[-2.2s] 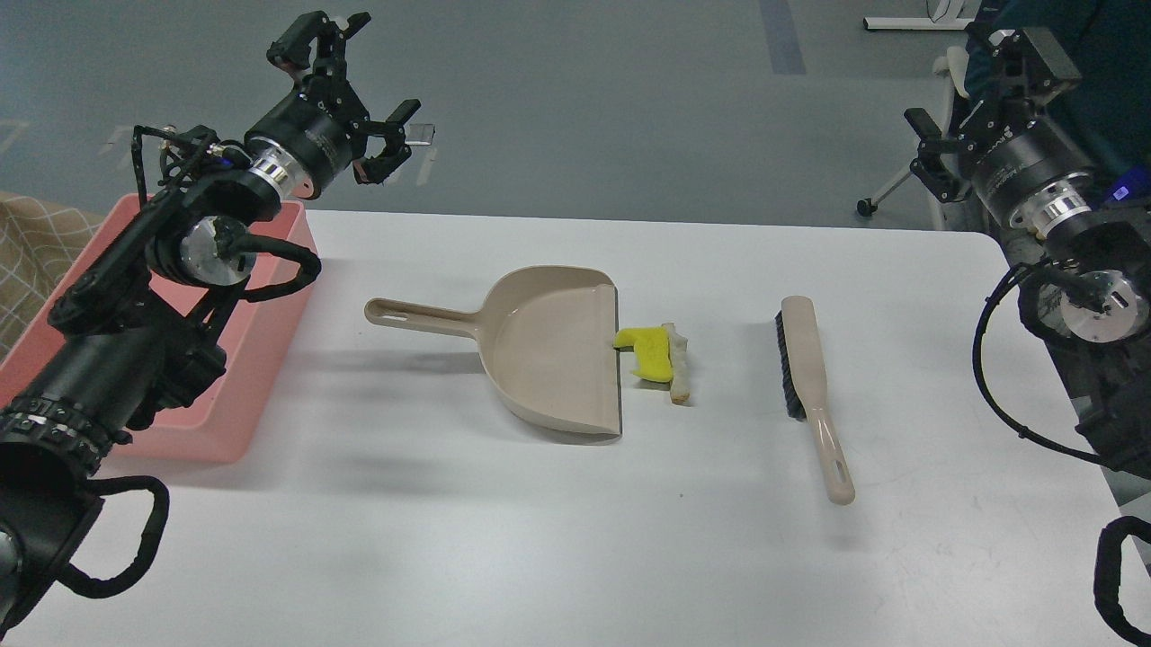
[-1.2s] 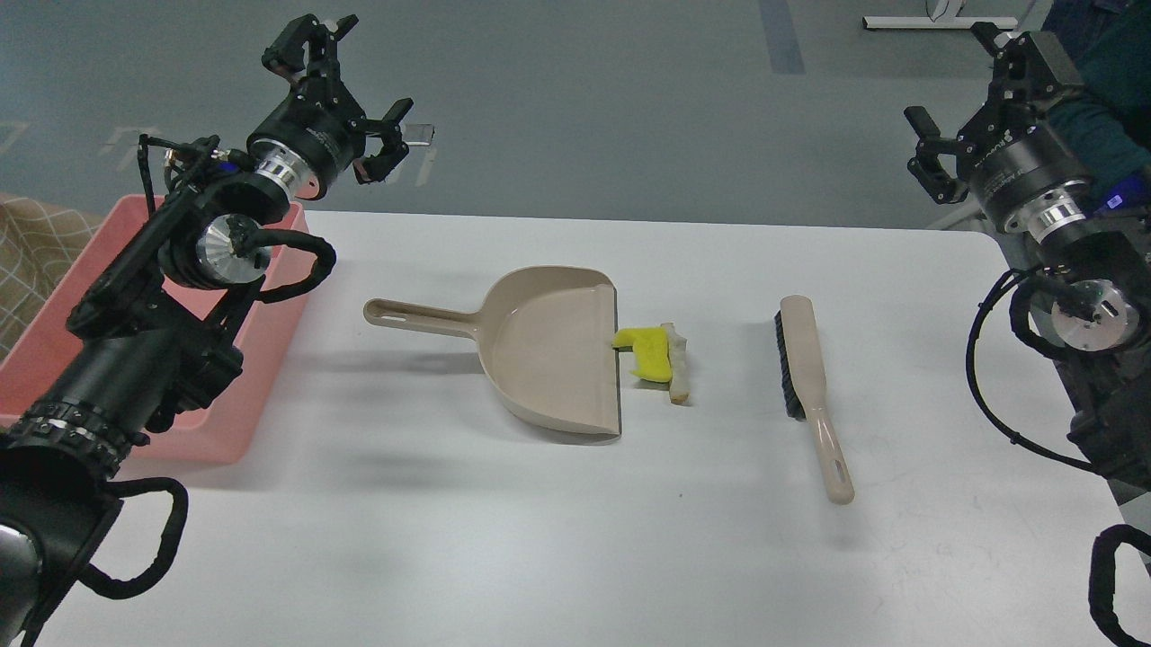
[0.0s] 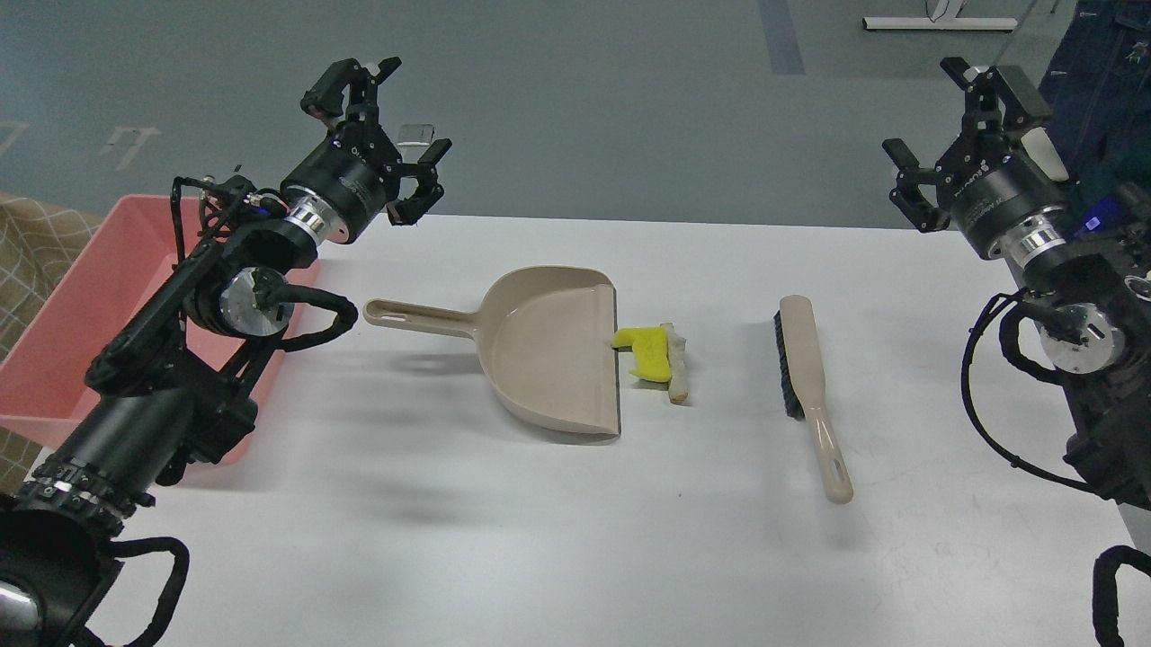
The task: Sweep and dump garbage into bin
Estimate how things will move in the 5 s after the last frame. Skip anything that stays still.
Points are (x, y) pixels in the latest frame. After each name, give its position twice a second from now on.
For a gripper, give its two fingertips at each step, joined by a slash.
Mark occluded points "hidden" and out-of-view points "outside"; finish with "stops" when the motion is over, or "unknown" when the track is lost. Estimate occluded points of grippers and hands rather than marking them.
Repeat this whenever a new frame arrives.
robot's left gripper: (396, 64)/(444, 139) (421, 77)/(467, 150) (436, 72)/(476, 149) (456, 154)/(448, 208) (439, 255)/(425, 296) (409, 291)/(398, 334) (408, 314)/(396, 358) (436, 299)/(419, 341) (432, 292)/(415, 333) (435, 296)/(425, 318) (428, 306)/(428, 306)
robot's right gripper: (950, 65)/(892, 139) (965, 83)/(904, 154) (976, 79)/(913, 150) (978, 81)/(915, 152) (980, 87)/(918, 157) stops

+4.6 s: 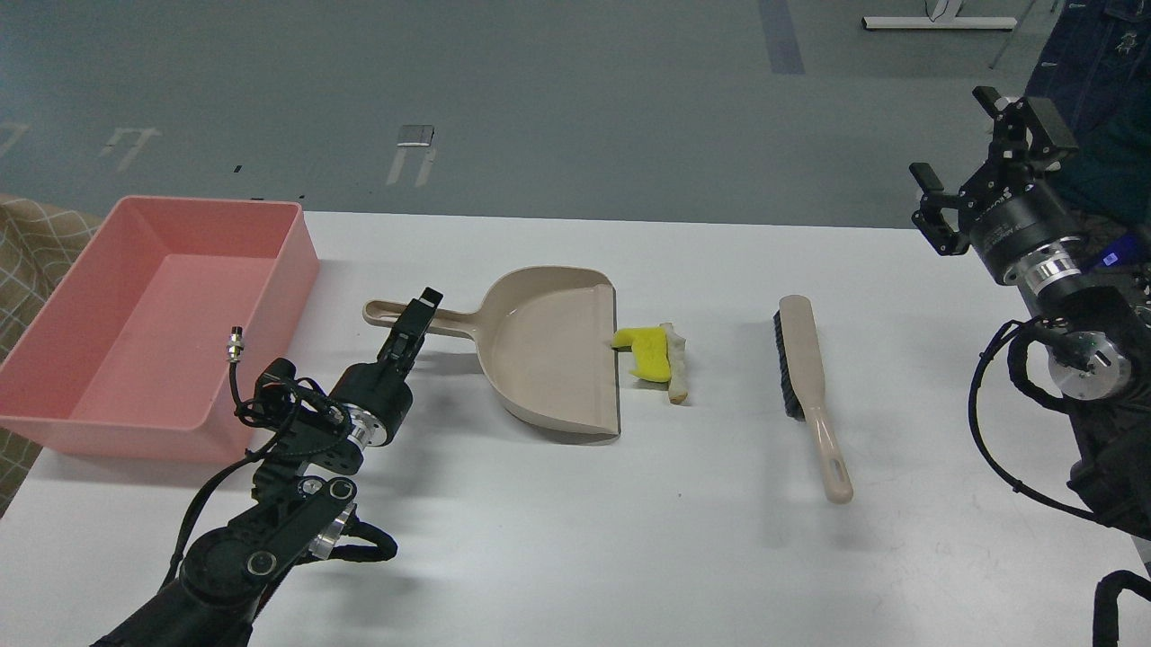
robot's left gripper: (432, 302)/(429, 311) (423, 300)/(423, 300) (424, 286)/(424, 286) (428, 285)/(428, 285) (430, 283)/(430, 283) (441, 285)/(441, 285) stops
robot's right gripper: (983, 90)/(920, 160) (986, 90)/(923, 159) (1035, 83)/(976, 158) (1025, 166)/(1025, 234) (962, 291)/(1003, 331) (901, 350)/(951, 379) (857, 393)/(907, 417) (815, 414)/(862, 433) (804, 420)/(844, 435) (795, 430)/(830, 443) (792, 436)/(820, 447)

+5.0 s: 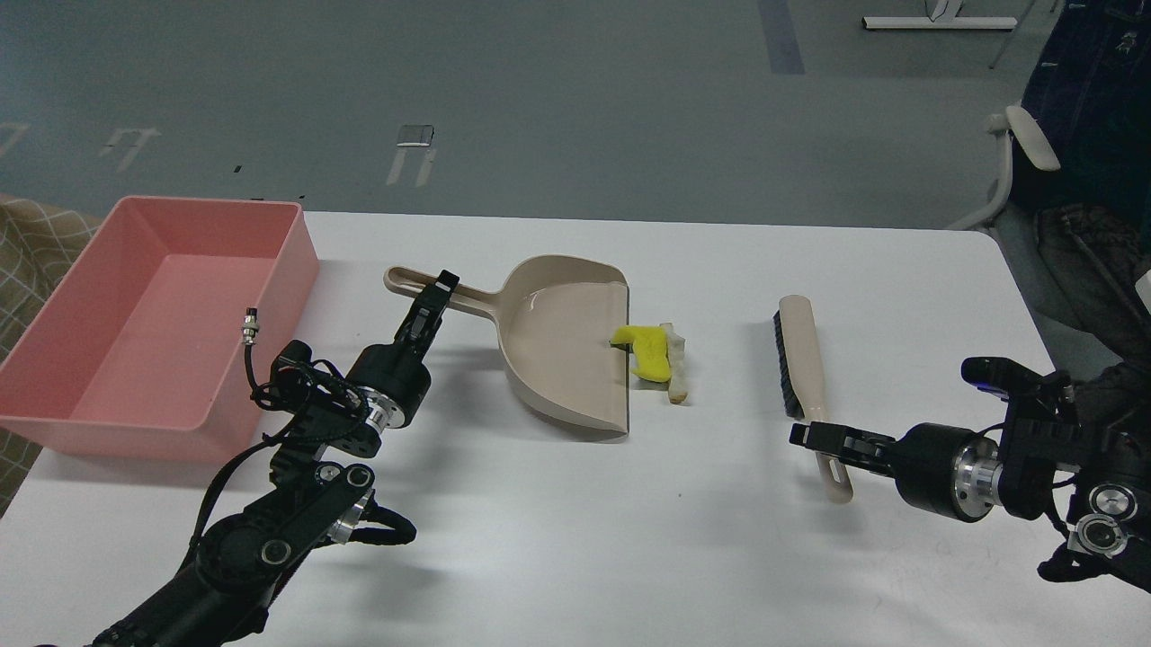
beige dustpan: (549, 336) (549, 336) (549, 336) (556, 338) (565, 344) (568, 348) (569, 350) (557, 325) (459, 227) (258, 196) (107, 201)
beige hand brush with black bristles: (809, 386) (804, 386) (799, 385) (770, 376) (732, 379) (670, 369) (629, 348) (714, 274) (815, 271) (820, 288) (810, 300)
yellow and green sponge piece: (646, 352) (646, 352) (646, 352) (646, 352) (646, 352) (611, 350) (563, 343) (538, 321) (441, 230) (240, 203) (87, 205)
piece of white bread: (676, 363) (676, 363) (676, 363) (676, 363) (676, 363) (638, 363) (596, 370) (575, 346) (482, 247) (291, 213) (144, 221)
robot's left gripper: (449, 283)/(449, 283) (450, 283)/(450, 283) (450, 283)/(450, 283) (454, 291)/(454, 291) (465, 294)/(465, 294) (469, 299)/(469, 299) (473, 302)/(473, 302) (457, 307)/(457, 307) (358, 227)/(358, 227) (100, 164)/(100, 164) outside
robot's right gripper: (792, 436)/(820, 447) (798, 438)/(819, 446) (806, 442)/(806, 442) (788, 431)/(788, 431) (737, 438)/(737, 438) (673, 423)/(673, 423) (627, 417)/(627, 417) (701, 328)/(701, 328) (824, 330)/(824, 330) (818, 341)/(818, 341) (808, 354)/(808, 354)

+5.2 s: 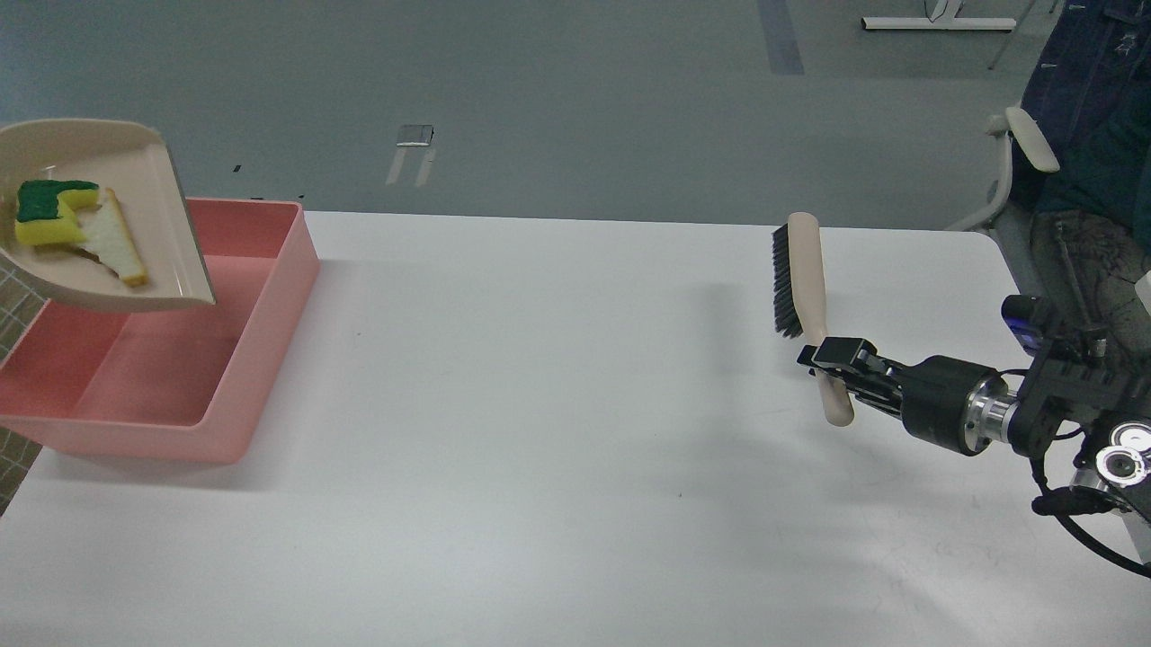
beige dustpan: (76, 212) (65, 234) (4, 173) (212, 136) (417, 104) (534, 169) (531, 230) (531, 281) (526, 329) (527, 349) (529, 354)
beige hand brush with black bristles: (806, 306) (788, 306) (772, 298) (783, 298) (794, 298) (804, 300) (801, 306) (813, 323) (825, 342) (825, 362) (825, 372)
yellow and green sponge piece: (54, 212) (226, 277) (248, 289) stops
piece of white bread: (112, 237) (194, 341) (207, 363) (207, 363) (207, 363) hidden (207, 363) stops
robot's left gripper: outside outside outside outside (246, 43)/(246, 43) (397, 137)/(397, 137) (399, 209)/(399, 209) (420, 249)/(420, 249) (419, 284)/(419, 284) (426, 295)/(418, 316) (424, 291)/(409, 333)
robot's right gripper: (802, 362)/(802, 362) (788, 361)/(788, 361) (772, 355)/(772, 355) (780, 354)/(780, 354) (792, 354)/(792, 354) (803, 356)/(803, 356) (799, 362)/(799, 362) (821, 388)/(821, 388) (827, 400)/(827, 400) (826, 415)/(826, 415) (826, 425)/(827, 425)

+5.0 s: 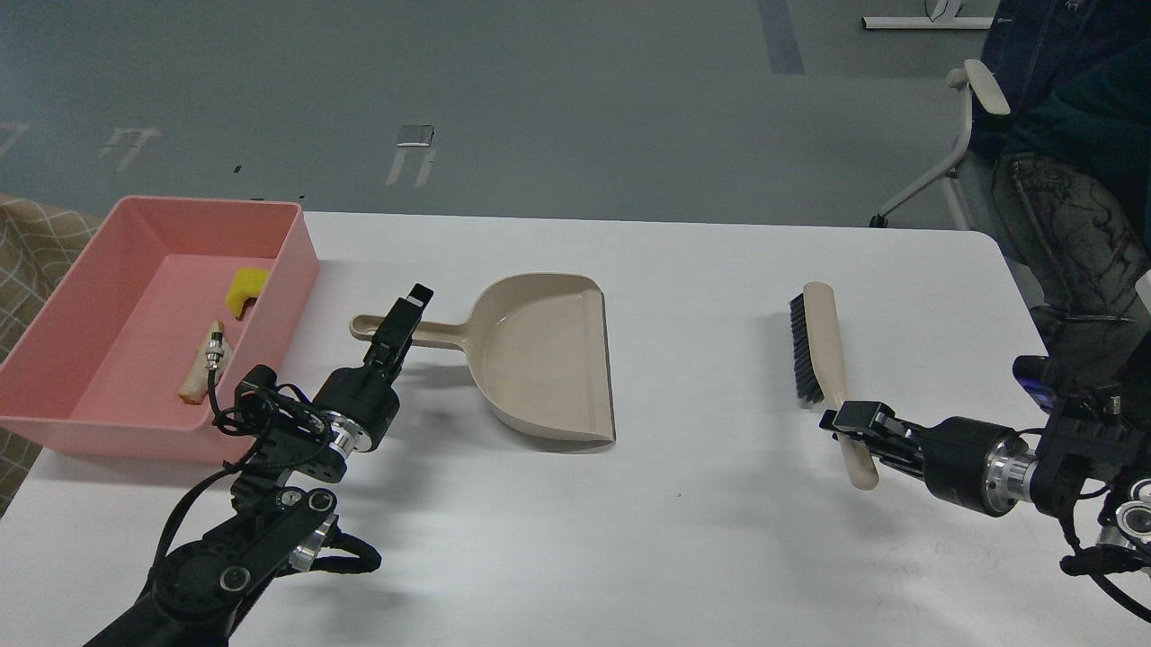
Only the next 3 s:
robot's left gripper: (424, 291)/(409, 333) (437, 322)/(420, 362) (422, 329)/(405, 367) (412, 331)/(396, 368) (404, 351)/(401, 393) (263, 146)/(306, 210) outside/(328, 42)
robot's right gripper: (826, 425)/(827, 425) (816, 425)/(819, 428) (808, 416)/(833, 439) (821, 410)/(856, 442) (907, 392)/(953, 435) (1074, 187)/(1091, 249) outside/(1114, 110)

